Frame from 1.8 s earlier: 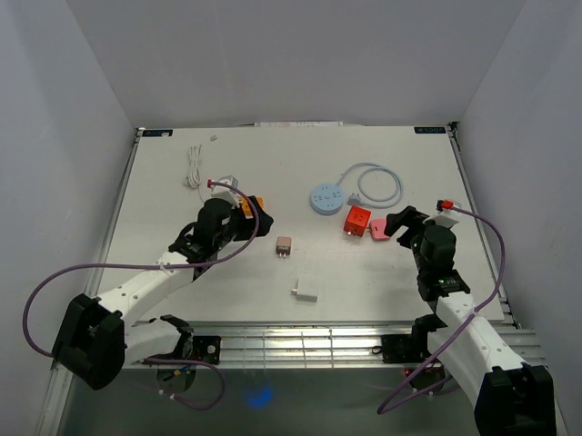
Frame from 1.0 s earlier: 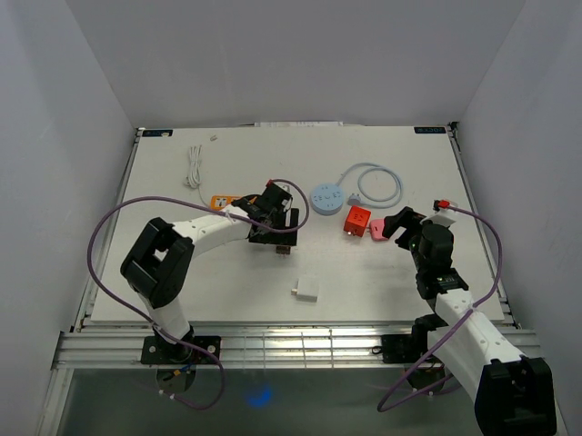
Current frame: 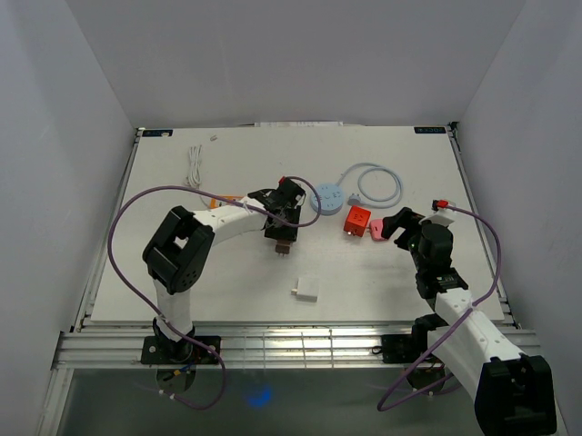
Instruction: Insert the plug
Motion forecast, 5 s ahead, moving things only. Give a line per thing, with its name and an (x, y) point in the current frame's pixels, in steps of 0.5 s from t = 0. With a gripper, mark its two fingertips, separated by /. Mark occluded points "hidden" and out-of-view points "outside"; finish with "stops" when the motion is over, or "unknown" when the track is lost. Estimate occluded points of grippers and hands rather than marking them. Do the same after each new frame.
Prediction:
small pink charger plug: (283, 246) (282, 248) (296, 250) (299, 247) (301, 246) (300, 243) (301, 237) (314, 229) (318, 227) stops
orange power strip: (236, 205) (236, 205) (236, 205) (236, 205) (236, 205) (236, 205) (236, 205) (236, 205) (236, 205) (236, 205) (249, 203)
robot's left gripper: (279, 238)/(292, 240) (280, 239)/(292, 242) (296, 241)/(306, 250) (302, 239)/(311, 250) (302, 240)/(311, 252) (300, 239)/(310, 250) (283, 226)/(306, 245) (227, 192)/(251, 183) (195, 200)/(212, 180) (197, 206)/(212, 188) (214, 197)/(218, 193)
robot's right gripper: (386, 218)/(410, 227) (366, 220)/(390, 223) (324, 220)/(340, 215) (303, 239)/(316, 234) (294, 247)/(304, 242) (297, 245)/(301, 243) (298, 232)/(302, 230) (314, 222)/(319, 220) stops

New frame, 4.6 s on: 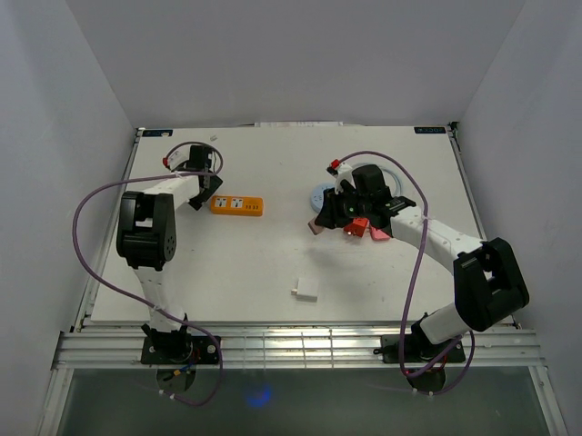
small pink charger plug: (316, 225) (317, 226) (319, 225) (308, 220) (293, 213) (290, 216) (292, 216) (290, 217) (289, 218) (286, 219) (284, 219)
orange power strip: (236, 205) (254, 203) (278, 225) (286, 234) (288, 240) stops
robot's left gripper: (199, 204)/(213, 189) (225, 196)/(227, 194) (264, 201)/(266, 201) (274, 207)/(275, 207) (278, 211)/(279, 211) stops
robot's right gripper: (316, 221)/(321, 218) (316, 222)/(321, 219) (318, 221)/(324, 219) (305, 214)/(311, 211) (291, 208)/(297, 205) (289, 213)/(294, 210) (288, 213)/(293, 210) (287, 213)/(292, 210) (285, 213)/(291, 210) stops

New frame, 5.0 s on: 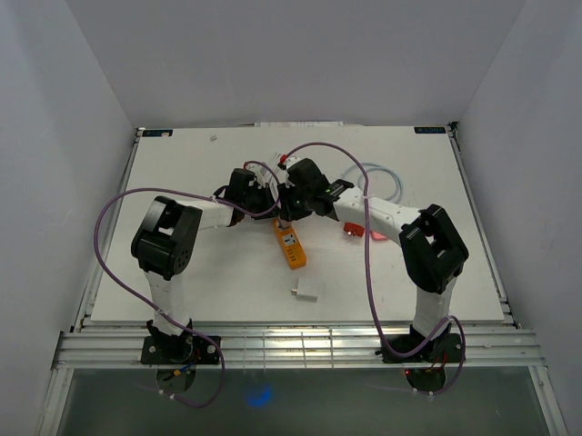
robot's left gripper: (280, 213)/(282, 213) (280, 213)/(282, 213) (280, 213)/(282, 213) (280, 213)/(282, 213) (281, 213)/(282, 213) (281, 213)/(282, 213) (280, 213)/(281, 213) (279, 213)/(281, 213) (276, 212)/(277, 211) (264, 213)/(280, 208) (257, 212)/(274, 207)
robot's right gripper: (283, 216)/(289, 213) (285, 217)/(291, 215) (286, 216)/(293, 214) (286, 215)/(293, 213) (288, 215)/(294, 213) (287, 217)/(293, 213) (284, 217)/(290, 213) (284, 222)/(299, 214) (306, 215)/(330, 205) (348, 210)/(378, 207) (347, 217)/(373, 216)

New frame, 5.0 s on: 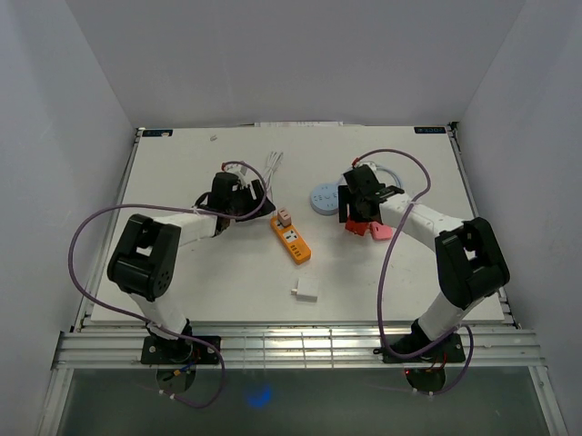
red cube adapter: (357, 221) (355, 217) (337, 225) (316, 227) (317, 220) (317, 216) (317, 213) (318, 212) (320, 208) (318, 205) (304, 207)
robot's left gripper: (257, 212)/(274, 207) (253, 204)/(271, 200) (271, 192)/(291, 186) (288, 217)/(308, 207) (298, 217)/(316, 202) (306, 213)/(321, 195) (309, 213)/(322, 195) (312, 217)/(324, 198) (316, 216)/(323, 199) (314, 213)/(322, 200) (293, 209)/(308, 204)
robot's right gripper: (347, 217)/(373, 216) (344, 216)/(366, 214) (323, 227)/(341, 219) (312, 231)/(327, 219) (312, 225)/(328, 212) (311, 218)/(327, 204) (311, 217)/(327, 203) (313, 215)/(329, 201) (314, 209)/(331, 197) (315, 211)/(333, 198) (316, 211)/(337, 196)

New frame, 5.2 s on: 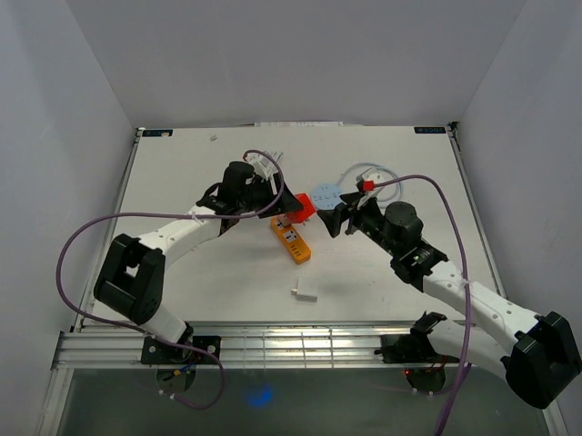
red cube adapter: (300, 208) (292, 221) (289, 226) (288, 227) (290, 227) stops
robot's left gripper: (287, 210)/(303, 206) (286, 215)/(304, 222) (276, 222)/(292, 234) (278, 220)/(294, 233) (279, 224)/(295, 236) stops
robot's right gripper: (319, 209)/(340, 195) (323, 211)/(342, 202) (319, 215)/(336, 208) (318, 216)/(335, 208) (318, 215)/(335, 207) (318, 214)/(335, 206) (319, 214)/(335, 206) (318, 215)/(335, 207) (313, 219)/(319, 215) (299, 222)/(299, 222) (289, 192)/(289, 192)

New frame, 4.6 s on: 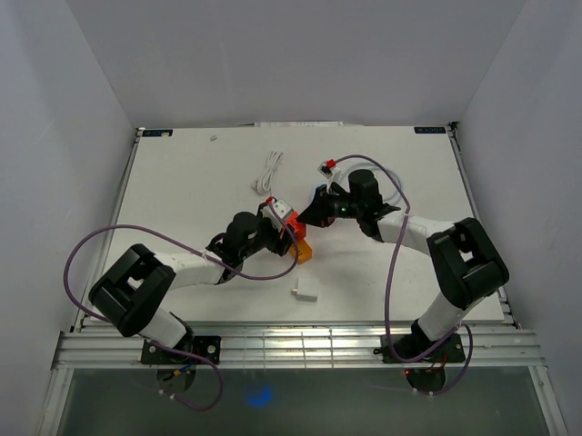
small pink charger plug: hidden hidden hidden hidden (283, 216) (283, 216) (283, 216) (283, 216) (278, 213) (261, 202) (252, 197)
orange power strip: (291, 239) (292, 238) (293, 238) (291, 239) (290, 240) (290, 240) (290, 241) (290, 241) (286, 238) (269, 228) (258, 223)
red cube adapter: (293, 227) (293, 228) (294, 228) (292, 230) (290, 231) (291, 231) (291, 231) (291, 231) (286, 228) (268, 218) (258, 213)
robot's left gripper: (282, 221)/(298, 235) (282, 221)/(298, 235) (283, 224)/(298, 237) (281, 226)/(296, 239) (277, 220)/(298, 238) (264, 212)/(288, 228) (247, 207)/(275, 217) (244, 209)/(272, 215) (250, 212)/(277, 215) (241, 211)/(269, 211) (236, 214)/(264, 212)
robot's right gripper: (297, 217)/(297, 217) (289, 212)/(289, 212) (289, 224)/(289, 224) (290, 228)/(290, 228) (289, 225)/(290, 225) (290, 206)/(290, 206) (293, 226)/(293, 226) (299, 223)/(303, 222) (317, 259)/(324, 255) (303, 253)/(308, 251) (275, 211)/(281, 209)

